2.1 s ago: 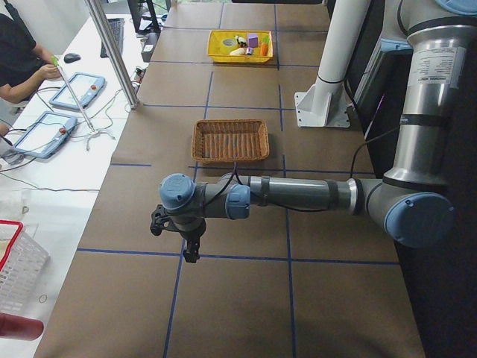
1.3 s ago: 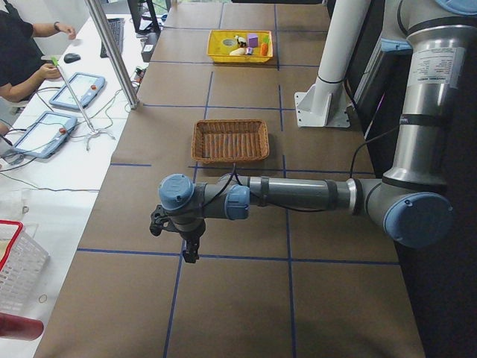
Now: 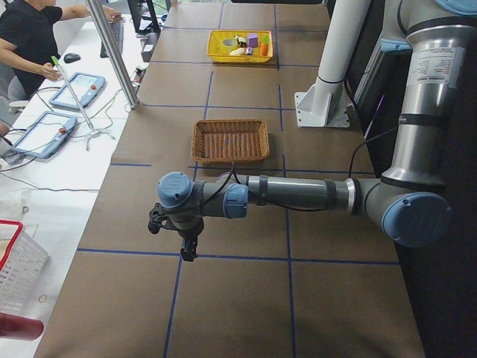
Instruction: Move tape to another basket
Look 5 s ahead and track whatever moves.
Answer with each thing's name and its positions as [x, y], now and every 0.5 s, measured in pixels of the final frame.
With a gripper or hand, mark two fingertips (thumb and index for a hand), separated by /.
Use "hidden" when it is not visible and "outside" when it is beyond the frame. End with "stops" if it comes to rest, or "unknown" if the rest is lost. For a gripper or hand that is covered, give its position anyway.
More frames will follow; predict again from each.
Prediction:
yellow tape roll: [228, 46] [228, 46] [228, 46] [228, 46] [228, 46] [228, 46] [228, 46] [228, 46] [225, 43] [222, 41] [219, 38]
left gripper: [188, 261]/[189, 255] [188, 261]/[189, 255] [188, 261]/[190, 256] [189, 262]/[191, 256] [189, 262]/[191, 257] [189, 262]/[191, 256] [189, 261]/[190, 256] [189, 261]/[190, 256] [183, 252]/[185, 247] [178, 243]/[180, 238] [172, 234]/[174, 229]
hand on the right: [112, 20]/[119, 19] [112, 20]/[119, 19] [112, 20]/[120, 19] [113, 20]/[122, 19] [86, 28]/[92, 28] [61, 39]/[66, 40] [59, 50]/[63, 52] [56, 61]/[60, 64] stops

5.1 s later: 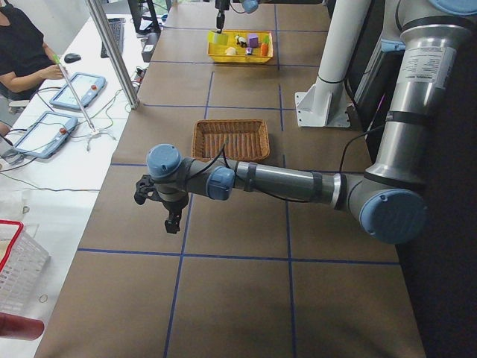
yellow tape roll: [218, 38] [219, 42] [227, 42] [238, 40] [248, 41] [258, 42] [268, 43] [273, 46] stops
left gripper: [171, 233]/[174, 227] [179, 197]/[181, 192] [195, 163]/[195, 158] [215, 129]/[216, 124] [228, 104]/[229, 99] [240, 81]/[241, 74] [253, 59]/[253, 51] [262, 55]/[262, 45] [264, 51]/[264, 43] [267, 47]/[267, 41] [269, 43]/[269, 39]
right gripper: [219, 34]/[219, 32] [223, 37]/[223, 35] [231, 37]/[231, 34] [240, 35]/[240, 31] [250, 36]/[250, 31] [260, 36]/[260, 31] [269, 37]/[269, 31] [273, 39]/[273, 33] stops

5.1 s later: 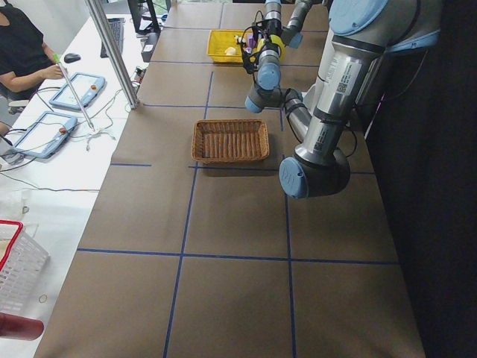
yellow tape roll: [271, 48] [263, 55] [255, 62] hidden hidden hidden [233, 134] [234, 135] [234, 138] [235, 140] [235, 142]
left gripper: [269, 42]/[269, 39] [261, 49]/[261, 45] [253, 56]/[253, 52] [242, 66]/[242, 63] [231, 77]/[231, 73] [224, 91]/[224, 87] [230, 117]/[230, 114] [229, 131]/[229, 127] [221, 132]/[222, 128] [213, 134]/[215, 130] [205, 140]/[207, 135]
right gripper: [274, 41]/[274, 34] [269, 45]/[269, 38] [265, 49]/[265, 42] [247, 45]/[246, 40] [229, 41]/[228, 37] [215, 34]/[214, 31] [216, 19]/[216, 16] outside outside outside outside

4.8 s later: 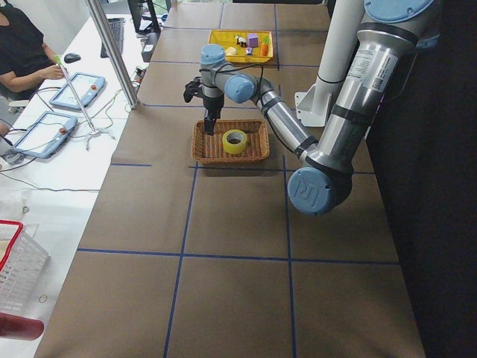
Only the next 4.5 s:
left gripper: [209, 135]/[210, 131] [200, 146]/[202, 141] [182, 182]/[184, 177] [178, 227]/[181, 221] [181, 272]/[183, 266] [192, 276]/[194, 270] [192, 273]/[194, 266] stops

